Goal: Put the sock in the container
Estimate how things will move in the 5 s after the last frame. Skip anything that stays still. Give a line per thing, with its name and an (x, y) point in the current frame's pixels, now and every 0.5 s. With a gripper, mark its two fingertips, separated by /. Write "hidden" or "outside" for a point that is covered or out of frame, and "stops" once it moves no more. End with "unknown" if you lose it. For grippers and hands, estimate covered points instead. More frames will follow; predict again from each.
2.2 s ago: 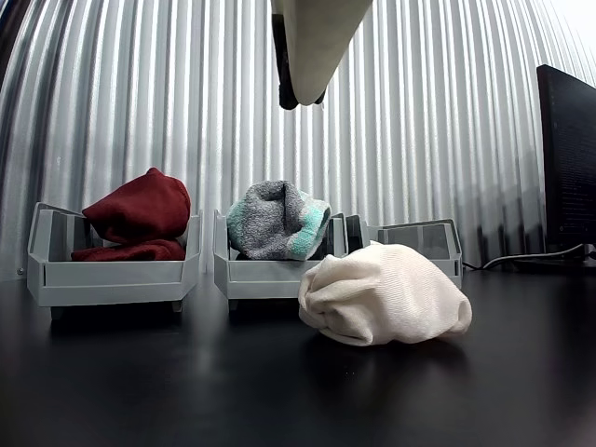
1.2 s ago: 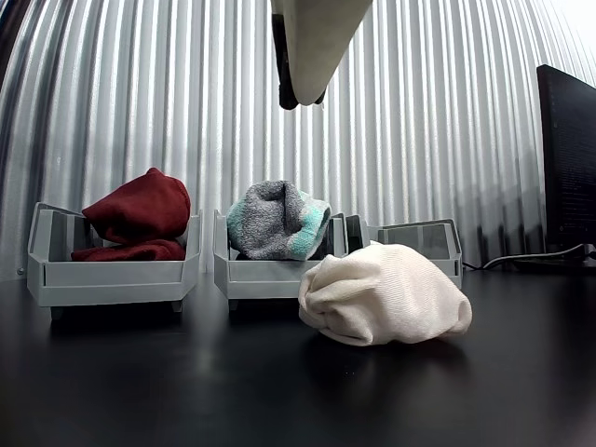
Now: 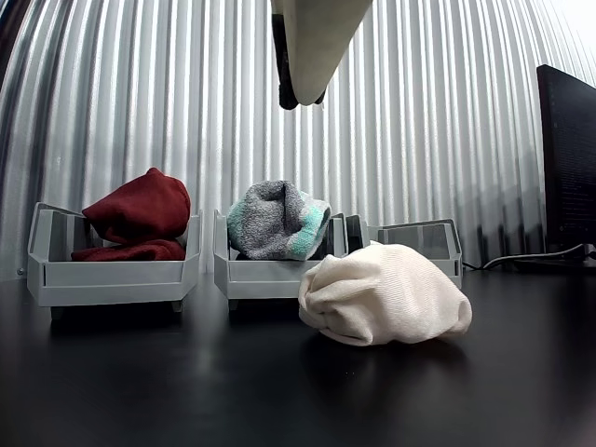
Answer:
rolled white sock: (383, 296) (383, 296) (383, 296) (383, 296) (369, 296) (300, 293) (304, 293) (296, 293) (291, 294) stops
white robot gripper: (307, 102)/(289, 106) (307, 102)/(289, 106) (308, 84)/(289, 87) (310, 38)/(289, 42) outside (310, 148)/(292, 149) (310, 215)/(296, 216) (310, 216)/(269, 204) (310, 226)/(249, 202) (311, 273)/(262, 245) (312, 319)/(275, 289)

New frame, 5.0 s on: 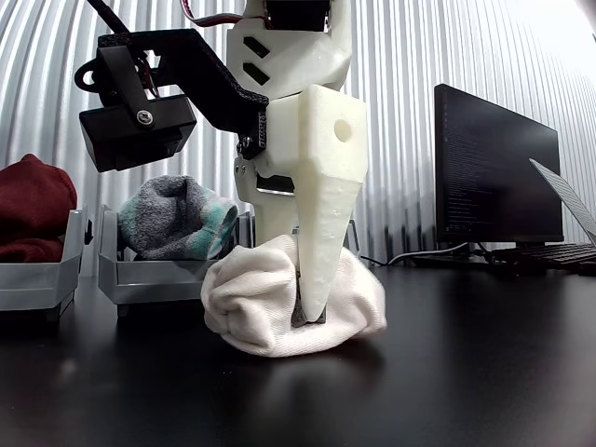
rolled white sock: (293, 297) (303, 246) (303, 68) (303, 70) (303, 124) (303, 162) (303, 191) (292, 209) (300, 221) (309, 227) (313, 229)
white robot gripper: (312, 319)/(275, 289) (314, 265)/(297, 253) (311, 87)/(299, 85) (308, 86)/(297, 84) (305, 137)/(295, 130) (305, 172)/(295, 164) (304, 199)/(295, 190) (302, 199)/(276, 165) (303, 217)/(272, 177) (304, 233)/(271, 196) (305, 245)/(270, 213)

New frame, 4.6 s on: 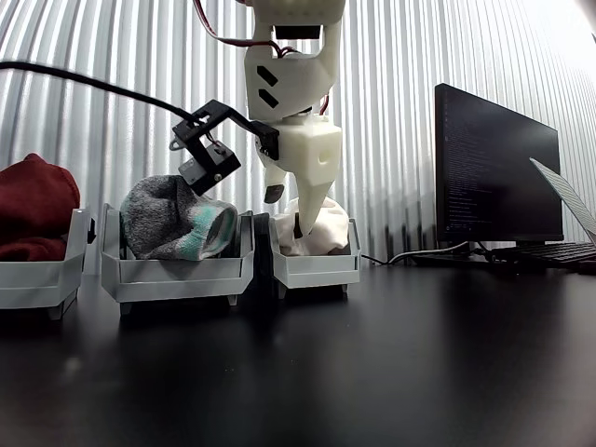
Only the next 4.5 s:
rolled white sock: (311, 228) (313, 229) (358, 229) (402, 228) (503, 229) (503, 229) (448, 229) (440, 229) (432, 230) (426, 230)
white robot gripper: (304, 236)/(271, 200) (305, 248)/(270, 216) (306, 136)/(282, 121) (307, 25)/(293, 26) outside outside outside outside outside (313, 170)/(289, 175)

